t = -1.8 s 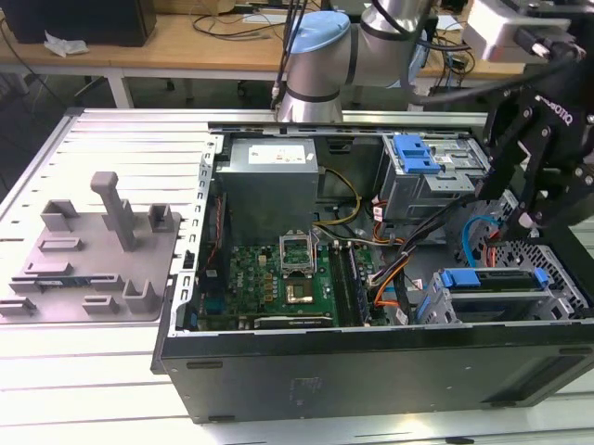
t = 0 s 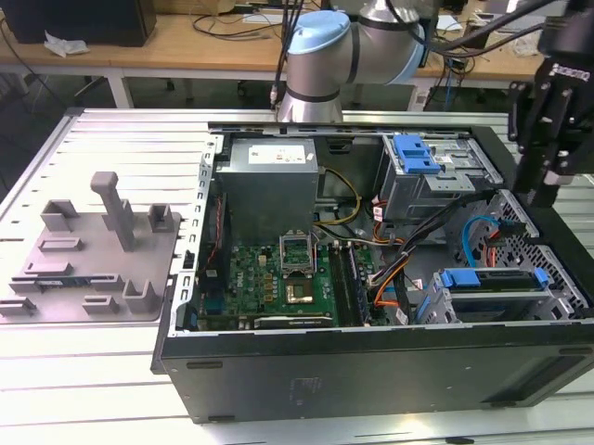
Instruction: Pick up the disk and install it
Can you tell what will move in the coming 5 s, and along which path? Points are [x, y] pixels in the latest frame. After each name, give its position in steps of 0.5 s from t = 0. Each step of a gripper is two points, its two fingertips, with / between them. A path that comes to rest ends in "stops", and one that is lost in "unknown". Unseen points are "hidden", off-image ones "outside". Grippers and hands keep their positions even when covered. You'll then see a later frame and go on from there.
gripper: [527, 187]/[544, 199] [535, 191]/[551, 203] [535, 189]/[550, 200] [534, 192]/[547, 203] [532, 193]/[543, 204] [530, 192]/[541, 202] [523, 195]/[533, 206] [518, 203]/[527, 214] [515, 207]/[525, 217] [512, 211]/[522, 222] [511, 212]/[520, 223]

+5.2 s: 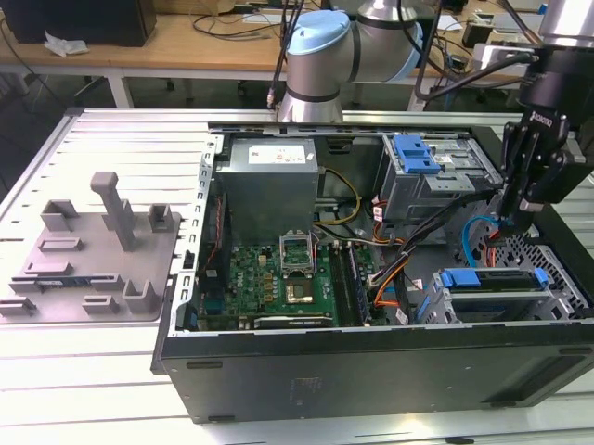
black SATA power connector: [496, 240] [496, 239] [496, 239] [496, 239] [497, 239] [498, 240] [499, 241] [502, 243] [503, 245] [503, 246] [505, 249]
gripper: [511, 213]/[520, 223] [511, 215]/[519, 225] [514, 219]/[516, 222] [514, 220]/[516, 222] [514, 220]/[517, 223] [518, 223]/[520, 226] [518, 224]/[521, 227] [521, 232]/[523, 236] [521, 235]/[524, 239] stops

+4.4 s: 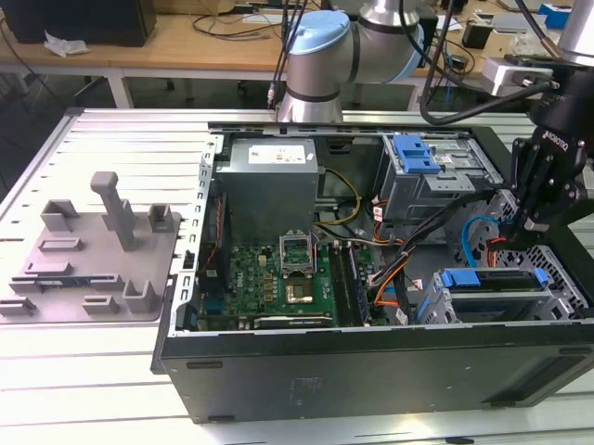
black SATA power connector: [503, 246] [505, 249] [506, 252] [508, 254] stops
gripper: [521, 236]/[523, 240] [521, 237]/[523, 241] [522, 244]/[525, 248] [523, 250]/[526, 254] stops

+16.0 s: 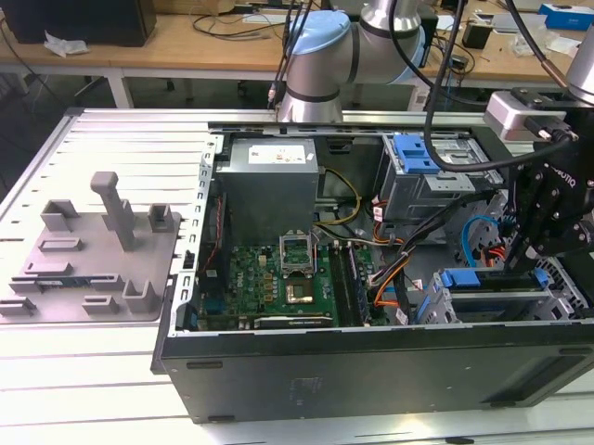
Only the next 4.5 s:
gripper: [520, 258]/[523, 263] [520, 258]/[523, 263] [520, 259]/[523, 263] [519, 260]/[522, 265] [517, 262]/[521, 267] [517, 263]/[520, 268] [518, 264]/[521, 269] [518, 265]/[521, 270] [531, 235]/[545, 254] [531, 235]/[545, 253]

